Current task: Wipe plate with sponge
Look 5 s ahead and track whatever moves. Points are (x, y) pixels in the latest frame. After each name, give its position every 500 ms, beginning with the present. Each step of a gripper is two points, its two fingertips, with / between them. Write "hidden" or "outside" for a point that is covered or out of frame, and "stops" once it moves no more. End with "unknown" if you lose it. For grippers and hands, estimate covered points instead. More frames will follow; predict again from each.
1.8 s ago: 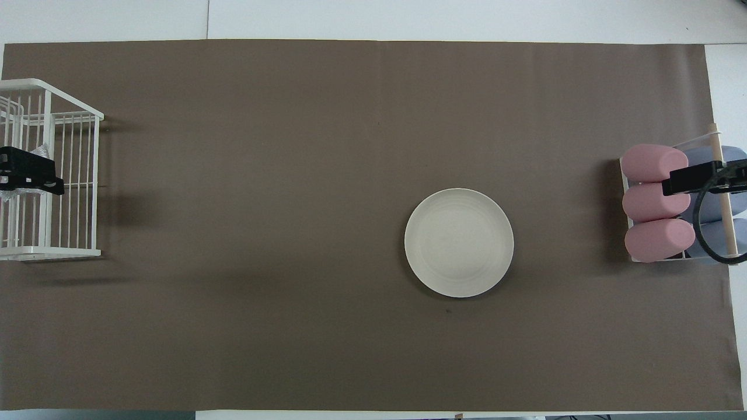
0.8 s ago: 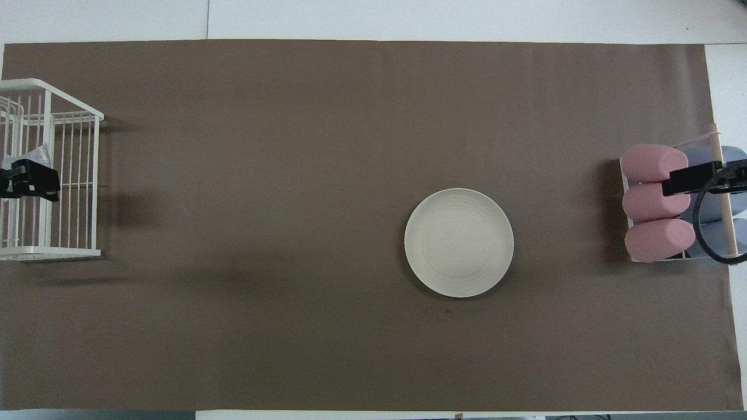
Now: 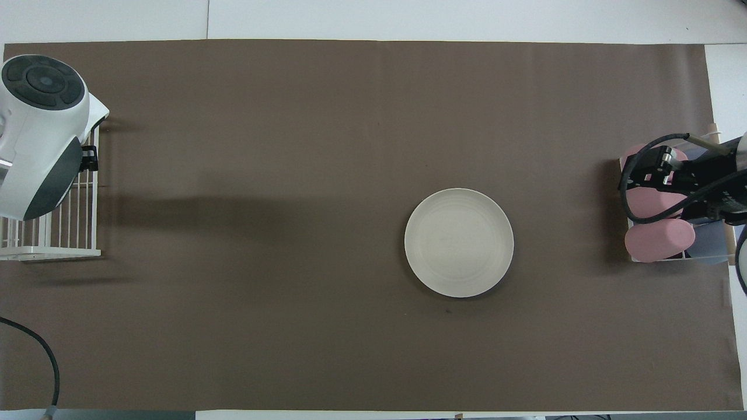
silver mesh sponge: hidden hidden hidden hidden (74, 198) (136, 232) (209, 277) (264, 295) (283, 298) stops
robot's left gripper: (71, 171)/(7, 172) (66, 171)/(9, 171) (41, 173)/(38, 173) (39, 170)/(37, 170) (67, 184)/(65, 185) (118, 216)/(117, 217) (185, 280)/(185, 280) (239, 290)/(240, 291) (263, 294)/(264, 294) stops
robot's right gripper: (682, 210)/(623, 183) (583, 237)/(532, 198) (534, 240)/(496, 191) (495, 251)/(462, 194) (415, 243)/(384, 185) (407, 270)/(373, 214) (376, 264)/(359, 201) (317, 310)/(308, 245) (293, 312)/(291, 249) (296, 328)/(294, 266) (295, 310)/(293, 285)

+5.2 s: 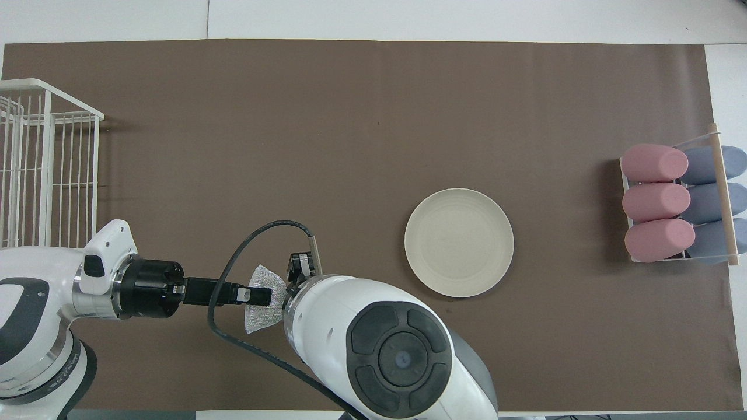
silver mesh sponge: (286, 299) (288, 303) (324, 283) (403, 249) (436, 255) (456, 256) (468, 251) (438, 264) (462, 253) (455, 256) (425, 267)
robot's left gripper: (267, 296)/(268, 296) (263, 304)/(265, 305) (228, 305)/(211, 308) (188, 292)/(157, 299) (179, 272)/(147, 290) (175, 262)/(141, 281) (172, 248)/(135, 266) (201, 250)/(160, 264) (186, 240)/(145, 254) (159, 221)/(120, 240) (156, 220)/(117, 239)
robot's right gripper: (295, 301)/(293, 293) (296, 301)/(295, 294) (342, 269)/(340, 263) (408, 248)/(406, 244) (443, 250)/(440, 246) (466, 243)/(463, 239) (479, 238)/(476, 235) (439, 255)/(437, 252) (469, 240)/(466, 236) (467, 241)/(464, 238) (429, 260)/(426, 256)

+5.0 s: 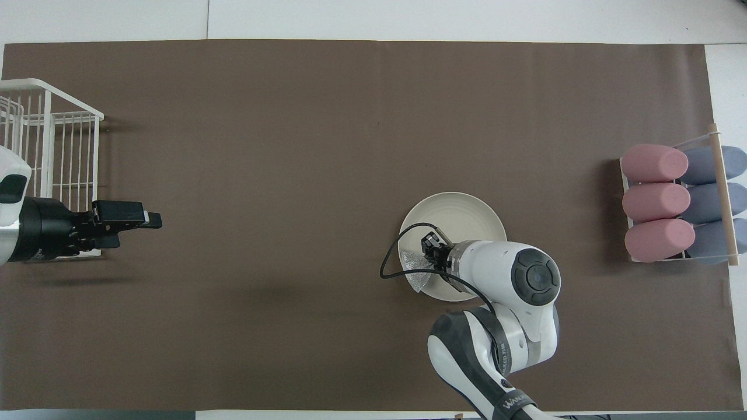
silver mesh sponge: (424, 267) (411, 259) (378, 251) hidden hidden hidden hidden hidden (341, 274) (338, 273) (290, 266)
robot's left gripper: (156, 220)/(118, 239) (170, 224)/(130, 242) (222, 226)/(204, 249) (266, 255)/(263, 271) (301, 268)/(298, 282) (320, 265)/(315, 279) (334, 270)/(332, 273) (335, 271)/(334, 272) (336, 271)/(335, 272) (330, 269)/(329, 271) (283, 267)/(281, 268)
robot's right gripper: (429, 259)/(427, 256) (402, 244)/(399, 240) (362, 262)/(359, 256) (356, 269)/(354, 263) (355, 268)/(354, 262) (355, 268)/(353, 262) (355, 268)/(354, 262) (355, 268)/(354, 262) (368, 272)/(357, 240) (380, 279)/(361, 221) (427, 255)/(394, 202)

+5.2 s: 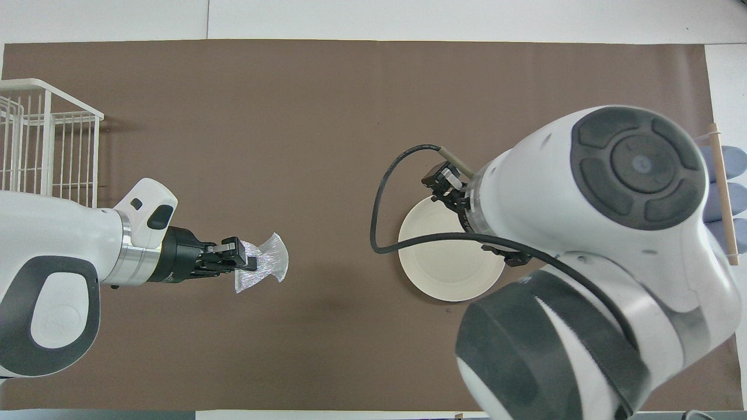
silver mesh sponge: (261, 262) (204, 255) (136, 252) hidden hidden hidden (22, 186) stops
robot's left gripper: (256, 263)/(254, 264) (186, 249)/(182, 250) (127, 247)/(123, 248) (65, 226)/(59, 226) (20, 199)/(14, 199) (25, 175)/(21, 174) (37, 183)/(33, 182) (39, 183)/(35, 183) (50, 183)/(27, 181) (69, 181)/(11, 177) (75, 175)/(15, 173)
robot's right gripper: (482, 240)/(437, 196) (642, 208)/(581, 189) (687, 196)/(626, 193) (692, 190)/(630, 191) (691, 190)/(629, 192) (690, 192)/(629, 200) (686, 190)/(627, 203) (692, 190)/(632, 202) stops

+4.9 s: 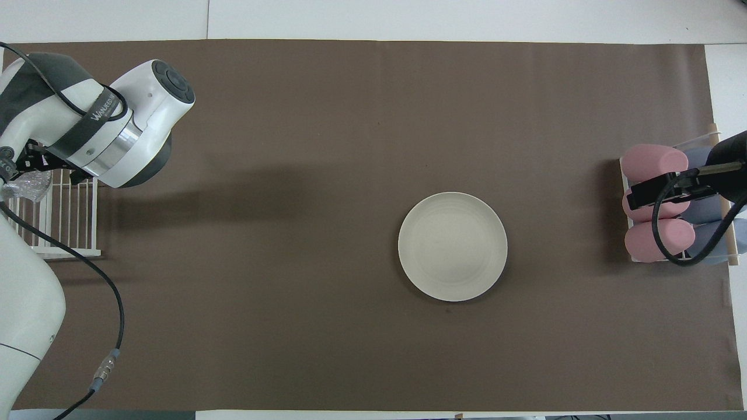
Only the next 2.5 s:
robot's left gripper: (71, 177)/(12, 173) (59, 161)/outside (51, 159)/outside (70, 197)/(3, 220) (75, 186)/(11, 208) (91, 187)/(27, 207)

